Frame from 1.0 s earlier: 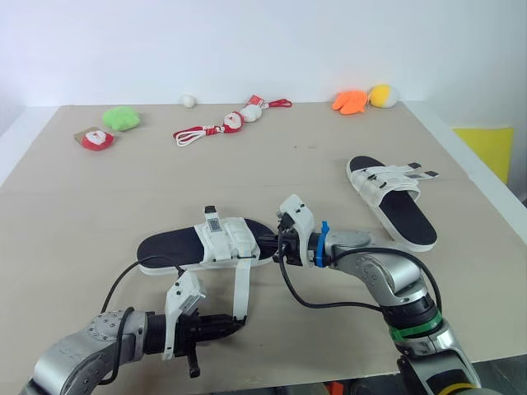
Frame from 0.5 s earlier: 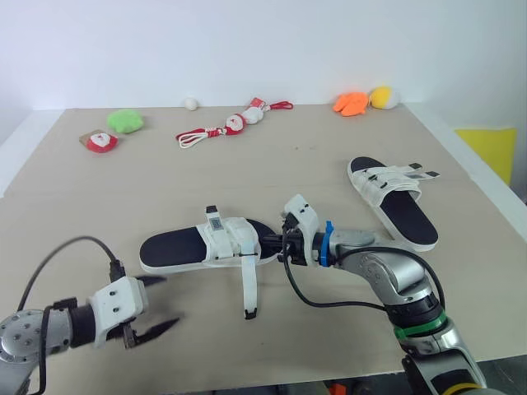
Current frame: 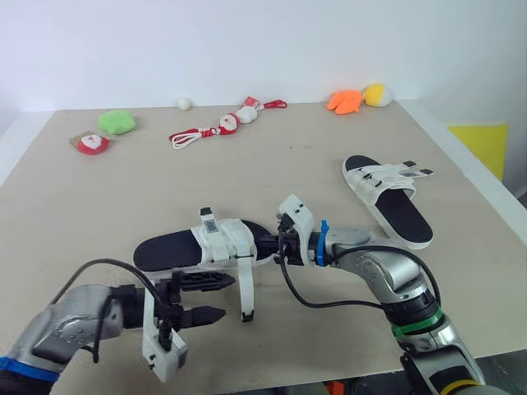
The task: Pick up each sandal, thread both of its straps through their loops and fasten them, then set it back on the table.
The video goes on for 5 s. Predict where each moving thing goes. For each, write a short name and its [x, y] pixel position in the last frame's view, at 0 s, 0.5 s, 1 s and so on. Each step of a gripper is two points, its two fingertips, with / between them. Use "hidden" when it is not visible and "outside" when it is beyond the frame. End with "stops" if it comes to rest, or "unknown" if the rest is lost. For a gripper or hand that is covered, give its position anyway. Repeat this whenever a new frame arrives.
white sandal with black insole: [207, 246] [207, 246] [207, 246] [207, 246] [207, 246] [205, 257] [202, 268] stops
left gripper: [236, 281]/[227, 313] [246, 289]/[239, 312] [256, 297]/[251, 312] [266, 305]/[263, 312] [263, 286]/[259, 290] [254, 246]/[251, 245] [246, 205]/[243, 199] [235, 210]/[231, 206] [230, 224]/[226, 219] [225, 236]/[207, 215] [209, 219]/[190, 188]

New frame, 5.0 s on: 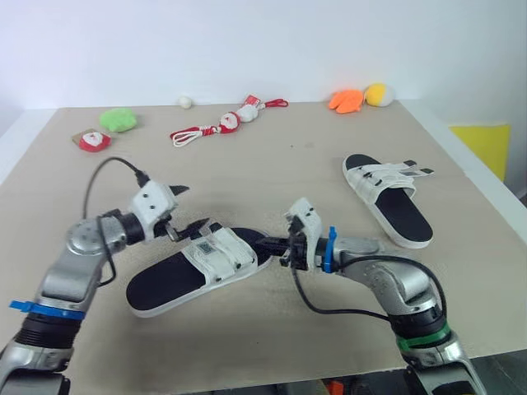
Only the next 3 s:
white sandal with black insole: [200, 271] [204, 271] [205, 267] [196, 254] [178, 237] [159, 221] [144, 207]
left gripper: [209, 219]/[190, 188] [183, 281]/[187, 237] [214, 255]/[224, 225] [214, 226]/[210, 217] [191, 215]/[175, 201] [167, 203]/[140, 185] [148, 194]/[113, 173]
right gripper: [255, 240]/[257, 248] [303, 195]/[301, 225] [304, 176]/[302, 213] [302, 176]/[300, 212] [315, 186]/[310, 217] [328, 195]/[320, 221] [338, 202]/[329, 225]

